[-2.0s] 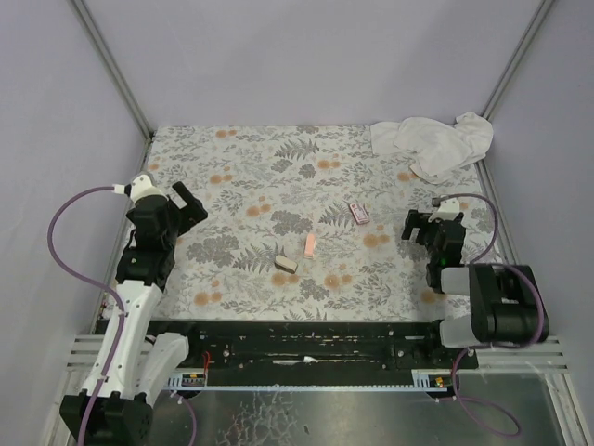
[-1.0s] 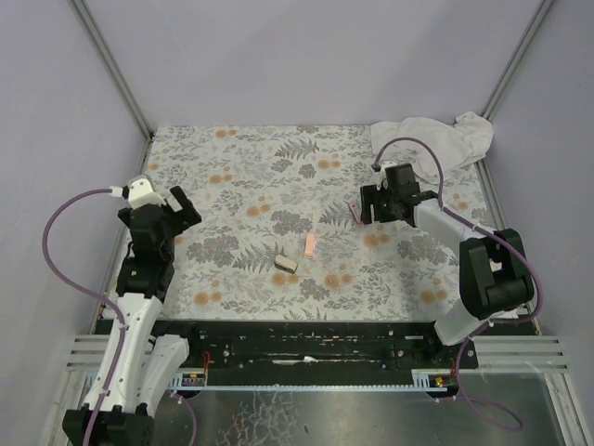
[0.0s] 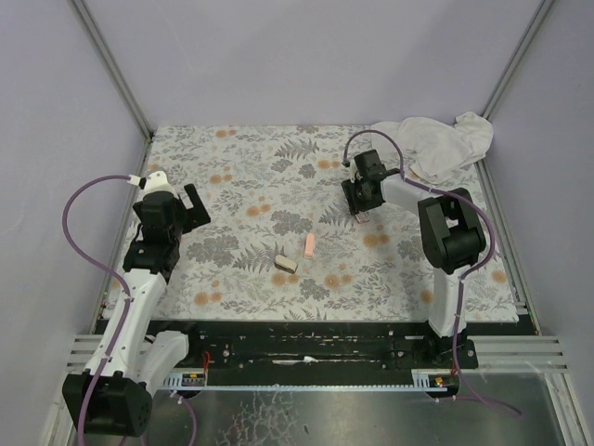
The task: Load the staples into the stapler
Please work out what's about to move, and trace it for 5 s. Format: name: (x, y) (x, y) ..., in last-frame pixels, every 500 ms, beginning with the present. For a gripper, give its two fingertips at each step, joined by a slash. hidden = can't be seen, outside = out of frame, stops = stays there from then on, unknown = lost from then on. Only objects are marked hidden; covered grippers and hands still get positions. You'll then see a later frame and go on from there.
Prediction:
red and white staple box: (359, 214) (362, 228) (356, 264) hidden hidden hidden hidden (355, 251) (355, 251) (355, 251) hidden
robot's left gripper: (168, 217)/(201, 205) (172, 216)/(205, 206) (174, 216)/(207, 206) (174, 216)/(207, 206) (174, 216)/(207, 206) (175, 216)/(207, 206) (175, 216)/(207, 206) (178, 216)/(210, 206) (279, 229)/(308, 229) (343, 242)/(368, 246) (347, 248)/(368, 254)
robot's right gripper: (352, 213)/(364, 209) (355, 226)/(365, 222) (346, 258)/(363, 250) (335, 269)/(354, 263) (327, 279)/(346, 274) (336, 277)/(357, 273) (342, 266)/(367, 260) (339, 248)/(365, 242) (365, 223)/(396, 223) (390, 232)/(422, 240) (394, 236)/(426, 244)

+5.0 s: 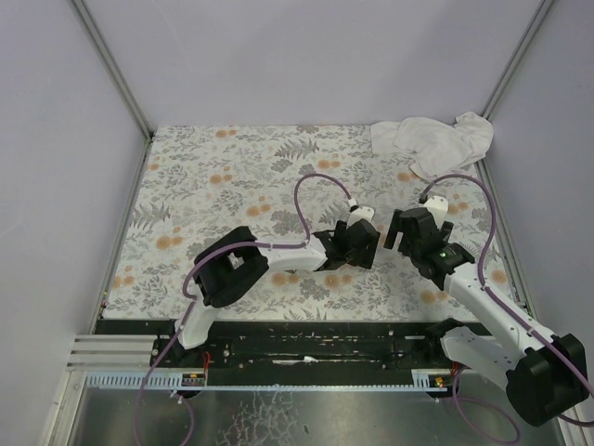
robot's left gripper: (346, 248)/(366, 254) (346, 251)/(358, 255) (324, 269)/(334, 277) (328, 274)/(336, 282) (330, 277)/(338, 286) (330, 278)/(338, 287) (331, 278)/(338, 287) (329, 278)/(337, 286) (324, 271)/(339, 287) (296, 247)/(328, 251) (262, 267)/(286, 254)
robot's right gripper: (394, 236)/(426, 244) (388, 242)/(420, 250) (361, 260)/(378, 262) (350, 272)/(357, 273) (350, 274)/(355, 274) (348, 276)/(351, 276) (353, 274)/(353, 274) (366, 267)/(366, 267) (369, 265)/(375, 265) (359, 247)/(381, 245) (353, 252)/(375, 251)

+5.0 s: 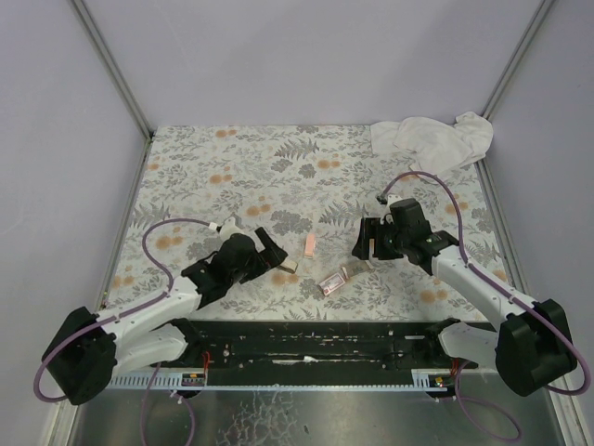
beige stapler: (286, 264) (287, 264) (288, 265) (288, 265) (290, 265) (305, 264) (313, 263) (316, 261) (315, 260) (315, 259) hidden
robot's left gripper: (262, 267)/(286, 254) (271, 268)/(297, 256) (290, 251)/(316, 245) (284, 253)/(313, 257) (285, 256)/(298, 258) (297, 257)/(302, 259) (315, 264)/(319, 268) (320, 260)/(324, 264) (320, 260)/(324, 265) (317, 258)/(323, 265) (298, 242)/(328, 249)
robot's right gripper: (353, 252)/(375, 251) (352, 252)/(374, 251) (353, 252)/(374, 251) (353, 252)/(374, 251) (353, 252)/(374, 251) (344, 256)/(364, 257) (331, 253)/(341, 255) (330, 258)/(336, 260) (325, 261)/(329, 262) (323, 259)/(323, 259) (326, 263)/(327, 263)

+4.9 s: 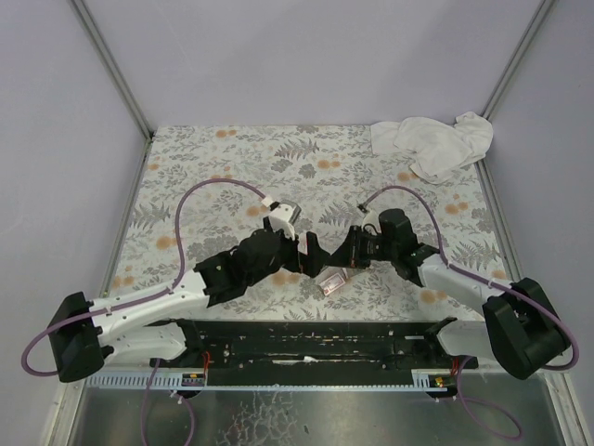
beige stapler: hidden (317, 267) (317, 266) (316, 266) (311, 266) (307, 268) (304, 272) (304, 273) (309, 270) (314, 269) (315, 269)
robot's left gripper: (299, 241)/(329, 253) (296, 251)/(325, 248) (295, 259)/(323, 255) (285, 267)/(314, 263) (270, 275)/(298, 270) (264, 261)/(292, 258) (265, 266)/(293, 262) (265, 266)/(293, 262) (271, 275)/(298, 270) (280, 280)/(303, 275) (286, 280)/(304, 275)

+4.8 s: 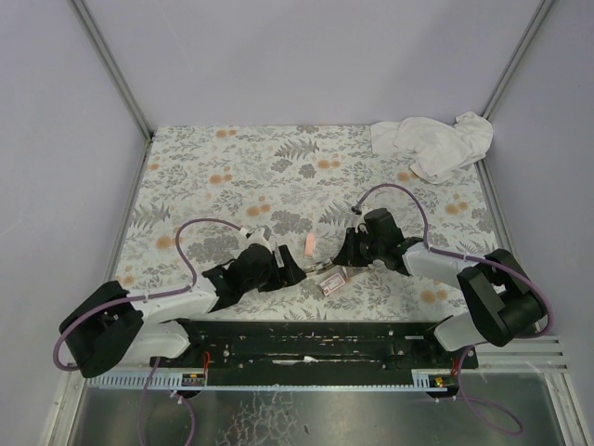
beige stapler: (315, 269) (315, 269) (315, 269) (309, 270) (304, 271) stops
pink stapler: (310, 245) (310, 245) (310, 245) (310, 245) (310, 245) (310, 245) (310, 245) (310, 245) (310, 245) (324, 239) (327, 246)
robot's left gripper: (283, 280)/(305, 274) (294, 275)/(306, 271) (301, 274)/(305, 272) (295, 263)/(299, 261) (291, 249)/(296, 250) (287, 260)/(291, 262) (280, 252)/(301, 262) (290, 235)/(314, 239) (305, 242)/(312, 243) (321, 235)/(325, 238) (327, 244)/(330, 248)
robot's right gripper: (335, 261)/(337, 261) (335, 261)/(337, 261) (335, 261)/(337, 261) (337, 259)/(341, 259) (345, 250)/(360, 250) (350, 260)/(364, 258) (347, 258)/(362, 256) (352, 251)/(369, 250) (356, 253)/(373, 253) (354, 247)/(372, 249) (341, 236)/(350, 240)

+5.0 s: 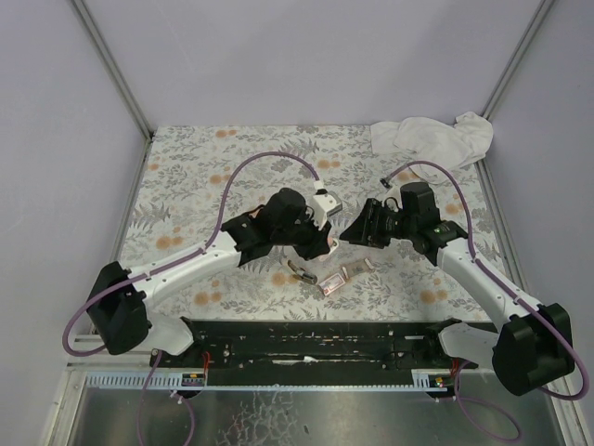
pink stapler: (328, 246) (328, 244) (327, 245) (326, 245) hidden hidden (332, 242) (329, 238) (325, 233) (323, 228) (323, 227)
robot's left gripper: (326, 245)/(329, 249) (325, 244)/(329, 249) (325, 246)/(328, 251) (325, 247)/(328, 251) (318, 227)/(340, 247) (316, 232)/(344, 235) (314, 229)/(343, 230) (294, 235)/(323, 233) (272, 233)/(301, 229) (291, 238)/(306, 232) (301, 232)/(310, 228)
robot's right gripper: (340, 236)/(349, 240) (336, 239)/(342, 242) (334, 243)/(337, 246) (333, 244)/(334, 245) (334, 245)/(334, 245) (342, 236)/(342, 236) (345, 235)/(345, 235) (350, 235)/(350, 235) (349, 230)/(349, 230) (345, 223)/(345, 223) (344, 224)/(344, 224)

